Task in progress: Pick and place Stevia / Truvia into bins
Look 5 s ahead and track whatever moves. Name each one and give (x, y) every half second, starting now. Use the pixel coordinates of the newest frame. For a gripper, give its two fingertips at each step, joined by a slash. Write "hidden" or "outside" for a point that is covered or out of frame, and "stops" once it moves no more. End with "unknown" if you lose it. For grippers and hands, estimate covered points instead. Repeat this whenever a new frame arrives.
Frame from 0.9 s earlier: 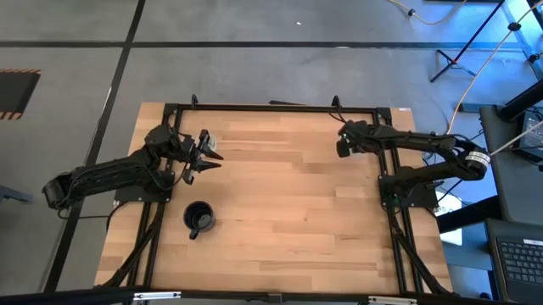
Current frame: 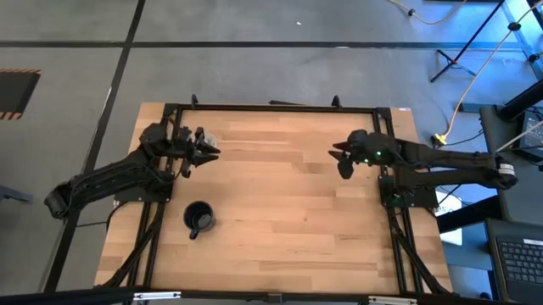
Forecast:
robot's left gripper: (220, 153)/(218, 157) (211, 141)/(210, 146) (203, 135)/(204, 140) (198, 125)/(201, 128) (202, 128)/(205, 131) stops
robot's right gripper: (329, 151)/(333, 145) (338, 157)/(340, 151) (342, 166)/(342, 159) (344, 176)/(343, 168) (344, 177)/(342, 168) (344, 177)/(342, 168) (343, 168)/(343, 159) (342, 159)/(344, 150) stops

